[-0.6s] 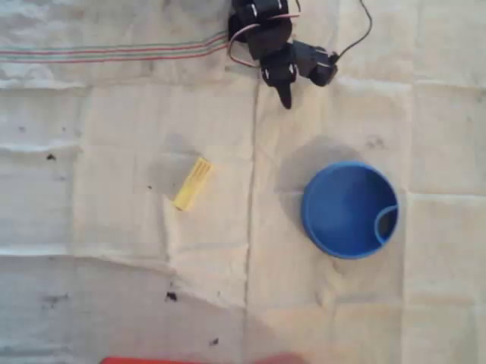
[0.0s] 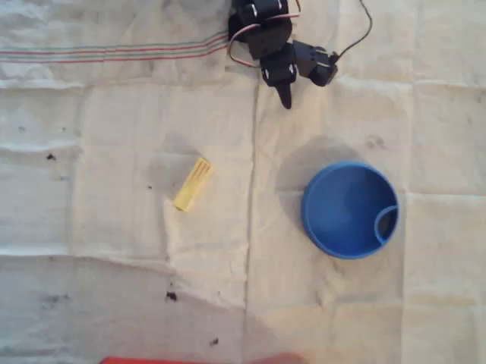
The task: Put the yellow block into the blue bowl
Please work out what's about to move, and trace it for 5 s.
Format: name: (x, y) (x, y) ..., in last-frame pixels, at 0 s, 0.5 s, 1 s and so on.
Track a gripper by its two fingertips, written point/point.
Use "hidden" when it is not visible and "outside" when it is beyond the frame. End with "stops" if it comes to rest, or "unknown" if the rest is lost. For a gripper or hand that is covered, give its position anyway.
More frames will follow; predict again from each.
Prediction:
yellow block: (193, 184) (193, 184) (193, 184) (193, 184) (193, 184) (193, 184) (193, 184) (193, 184) (192, 184) (191, 184) (211, 183)
gripper: (288, 107)/(288, 107) (288, 107)/(288, 107) (288, 107)/(288, 107) (295, 115)/(295, 115) (269, 162)/(269, 162) (202, 167)/(202, 167) (188, 162)/(219, 180) (185, 174)/(217, 193) (188, 181)/(218, 198) (187, 185)/(192, 188) (204, 185)/(210, 188)

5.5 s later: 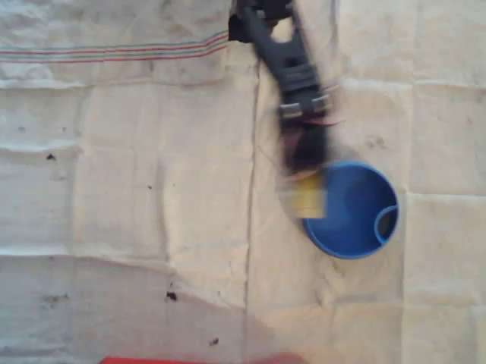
yellow block: (308, 189) (344, 205) (347, 202) stops
gripper: (298, 187)/(305, 188) (342, 205)/(349, 205) (341, 207)/(371, 207) (335, 171)/(336, 171) (320, 96)/(320, 96) (301, 43)/(301, 43) (303, 90)/(303, 90) (298, 105)/(298, 105) (302, 108)/(302, 108) stops

